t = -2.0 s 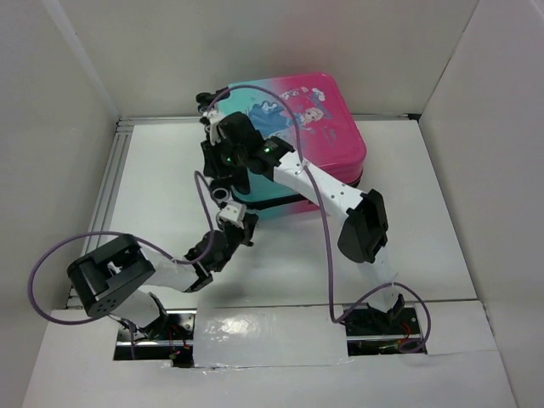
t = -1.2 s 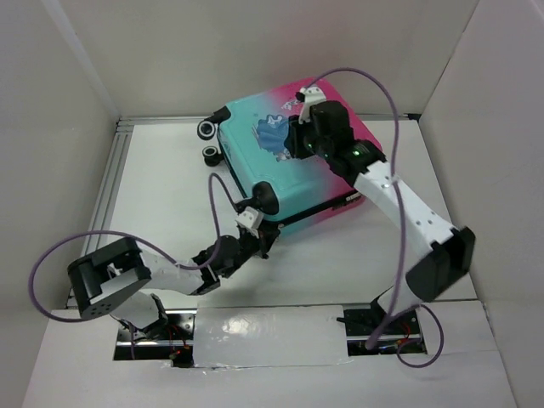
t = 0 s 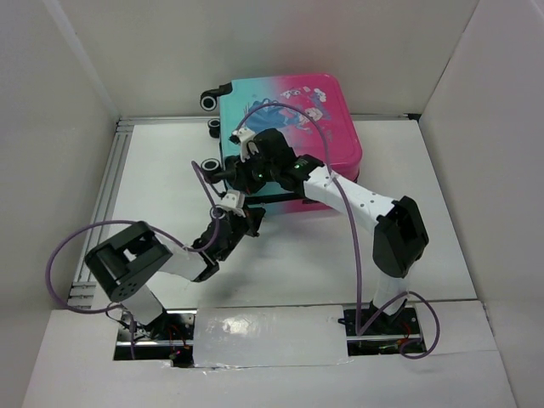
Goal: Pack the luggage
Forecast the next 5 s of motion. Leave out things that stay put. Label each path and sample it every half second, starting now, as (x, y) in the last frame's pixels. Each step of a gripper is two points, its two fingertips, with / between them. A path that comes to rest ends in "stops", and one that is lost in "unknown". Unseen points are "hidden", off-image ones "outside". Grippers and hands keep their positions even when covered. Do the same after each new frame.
pink and teal suitcase: (287, 144) (292, 140) (297, 137) (301, 136) (317, 134) (327, 137) stops
robot's left gripper: (264, 209)/(264, 209) (280, 202)/(280, 202) (292, 200)/(292, 200) (314, 196)/(314, 196) (332, 195)/(332, 195) (344, 200)/(344, 200) (345, 200)/(345, 200) (352, 201)/(352, 201) (359, 201)/(359, 201) (351, 217)/(363, 238) (353, 211)/(366, 227)
robot's right gripper: (235, 186)/(235, 186) (247, 182)/(247, 182) (237, 180)/(237, 180) (239, 178)/(239, 178) (253, 170)/(253, 170) (271, 141)/(273, 141) (382, 115)/(395, 121) (387, 135)/(404, 147) stops

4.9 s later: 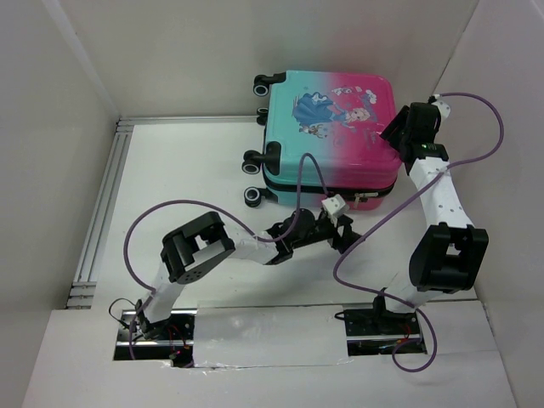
robot's left gripper: (353, 221)/(365, 237) (376, 201)/(385, 219) (348, 223)/(356, 234) (324, 207)/(338, 220) (274, 223)/(292, 236) (252, 226)/(272, 238) (250, 225)/(268, 237) stops
robot's right gripper: (386, 133)/(403, 144) (387, 134)/(403, 145) (387, 134)/(403, 145) (385, 143)/(404, 154) (378, 194)/(395, 203) (369, 205)/(384, 216) (367, 198)/(381, 210) (369, 192)/(382, 203) (365, 198)/(373, 206) (367, 206)/(381, 216) (358, 194)/(372, 203)

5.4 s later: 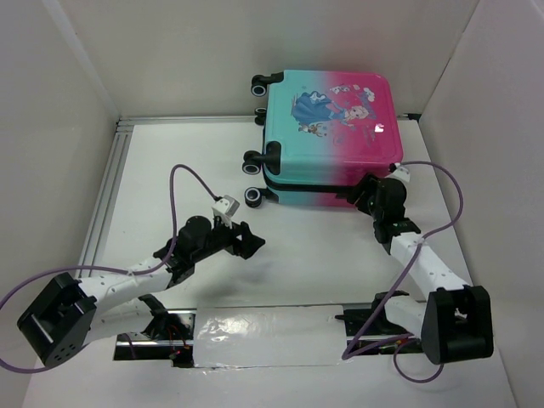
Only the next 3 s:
pink and teal suitcase: (328, 138) (326, 135) (323, 140) (324, 142) (325, 142) (325, 146) (325, 149)
robot's right gripper: (350, 190)/(367, 198) (350, 191)/(350, 191) (345, 205)/(346, 205) (349, 191)/(349, 191) (347, 213)/(351, 214) (323, 190)/(348, 190) (329, 196)/(356, 198)

